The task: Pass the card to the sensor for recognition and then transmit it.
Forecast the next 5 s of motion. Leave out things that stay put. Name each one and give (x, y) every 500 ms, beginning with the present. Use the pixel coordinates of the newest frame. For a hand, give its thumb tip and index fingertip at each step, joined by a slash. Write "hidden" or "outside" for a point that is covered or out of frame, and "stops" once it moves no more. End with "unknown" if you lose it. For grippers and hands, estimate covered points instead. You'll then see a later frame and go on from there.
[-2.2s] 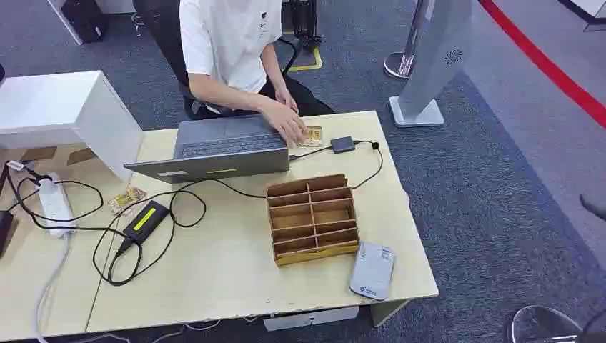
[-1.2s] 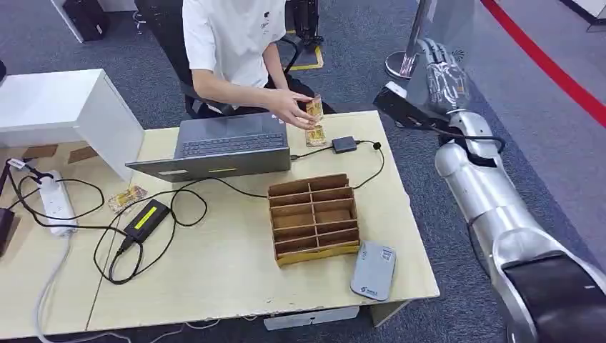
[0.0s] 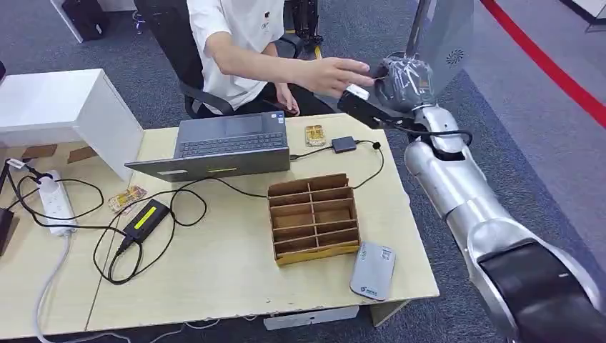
yellow printed card: hidden (384, 93) (403, 107) (426, 134) (439, 161) (437, 200) (423, 233) (409, 250) (401, 258) (396, 264) (396, 268)
robot hand: (376, 80)/(382, 68) (388, 88)/(392, 77) (414, 103)/(416, 92) (441, 128)/(442, 118) (455, 156)/(458, 147) (451, 197)/(454, 189) (434, 230)/(437, 222) (421, 245)/(419, 238) (416, 252)/(409, 247) (413, 257)/(403, 254) (412, 262)/(402, 259)
human hand on the left: (368, 67)/(375, 81) (351, 74)/(353, 91) (317, 86)/(319, 97) (294, 98)/(295, 104) (291, 104)/(291, 111) stops
human hand on the right: (285, 104)/(295, 114) (285, 104)/(295, 114) (286, 103)/(295, 111) (293, 105)/(305, 113) (298, 107)/(310, 115) stops

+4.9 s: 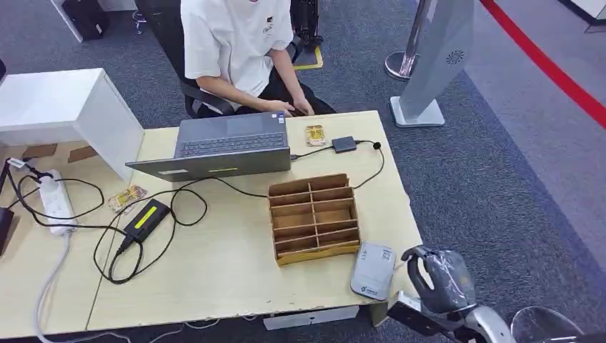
yellow printed card: (396, 267) (395, 273) (395, 274) (396, 276) (397, 279) (420, 233) (412, 160) (404, 87) hidden (317, 138) (315, 136)
robot hand: (412, 261)/(402, 258) (410, 265)/(401, 262) (410, 266)/(401, 262) (412, 268)/(402, 265) (412, 272)/(402, 270) (434, 228)/(435, 221) (424, 158)/(426, 149) (414, 88)/(417, 77) (374, 99)/(384, 64) (371, 153)/(377, 90) (389, 263)/(390, 210)
human hand on the left: (294, 107)/(291, 115) (294, 107)/(291, 115) (294, 107)/(291, 115) (294, 107)/(291, 115) (294, 107)/(291, 115) (295, 97)/(297, 107) (346, 88)/(351, 101) (396, 79)/(405, 96) (344, 96)/(350, 110) (323, 131)/(329, 142) (319, 132)/(327, 143)

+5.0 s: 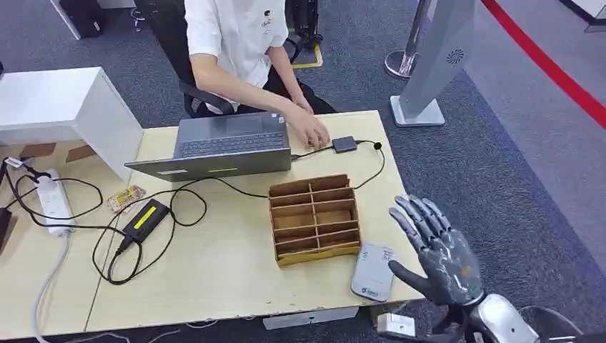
wooden compartment organizer: (313, 219) (313, 219) (313, 219) (313, 219) (313, 219) (313, 219) (313, 219) (313, 219) (313, 219) (313, 227) (313, 236)
robot hand: (389, 263)/(390, 210) (353, 303)/(350, 248) (311, 302)/(308, 245) (300, 295)/(297, 239) (297, 285)/(295, 231) (304, 279)/(304, 226) (302, 276)/(302, 223) (300, 275)/(300, 221) (299, 272)/(299, 219) (303, 260)/(300, 242) (306, 258)/(303, 246)
human hand on the left: (319, 132)/(327, 143) (325, 126)/(327, 140) (309, 80)/(311, 89) (307, 118)/(311, 129) (308, 128)/(312, 139) stops

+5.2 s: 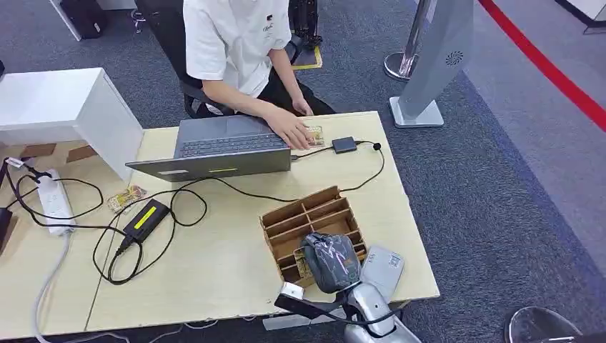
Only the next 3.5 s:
yellow printed card: (304, 262) (305, 261) (312, 246) (322, 193) (337, 118) (339, 107) (326, 125) (318, 136)
robot hand: (307, 259)/(304, 246) (308, 257)/(305, 245) (315, 241)/(313, 229) (326, 185)/(323, 175) (342, 110)/(340, 98) (337, 100)/(338, 66) (391, 103)/(396, 43) outside
human hand on the left: (308, 128)/(313, 141) (308, 128)/(313, 141) (307, 126)/(312, 139) (300, 121)/(327, 144) (331, 114)/(343, 130) (336, 116)/(342, 127) (324, 127)/(331, 138) (320, 131)/(328, 142)

